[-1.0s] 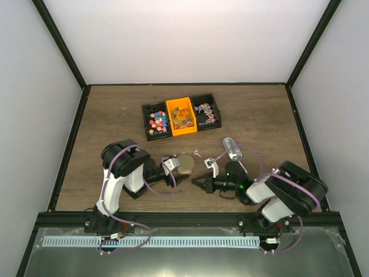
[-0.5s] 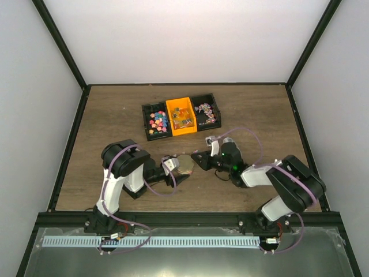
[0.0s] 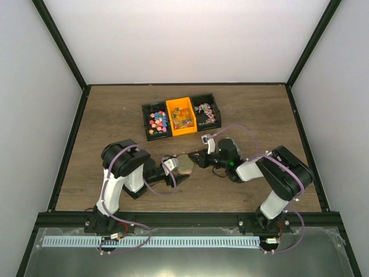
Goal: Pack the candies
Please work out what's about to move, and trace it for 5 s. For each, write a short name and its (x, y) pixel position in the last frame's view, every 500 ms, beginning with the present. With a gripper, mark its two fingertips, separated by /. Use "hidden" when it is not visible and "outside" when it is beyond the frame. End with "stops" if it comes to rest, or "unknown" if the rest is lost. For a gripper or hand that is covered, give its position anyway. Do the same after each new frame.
jar with gold lid: (185, 165) (185, 165) (184, 164) (184, 164) (184, 164) (184, 164) (183, 165) (183, 162) (182, 158) (181, 154) (180, 154)
robot's left gripper: (181, 161)/(188, 176) (181, 161)/(188, 176) (180, 162)/(187, 177) (180, 161)/(187, 175) (180, 161)/(187, 175) (180, 161)/(187, 176) (180, 161)/(187, 176) (179, 159)/(186, 173) (177, 151)/(188, 165) (171, 146)/(184, 159) (152, 133)/(170, 144)
robot's right gripper: (189, 155)/(189, 155) (191, 158)/(191, 158) (192, 169)/(192, 168) (191, 181)/(191, 181) (187, 155)/(189, 154) (187, 154)/(187, 154) (191, 161)/(191, 161) (186, 185)/(186, 185) (197, 171)/(197, 170) (211, 162)/(223, 159) (220, 142)/(240, 144)

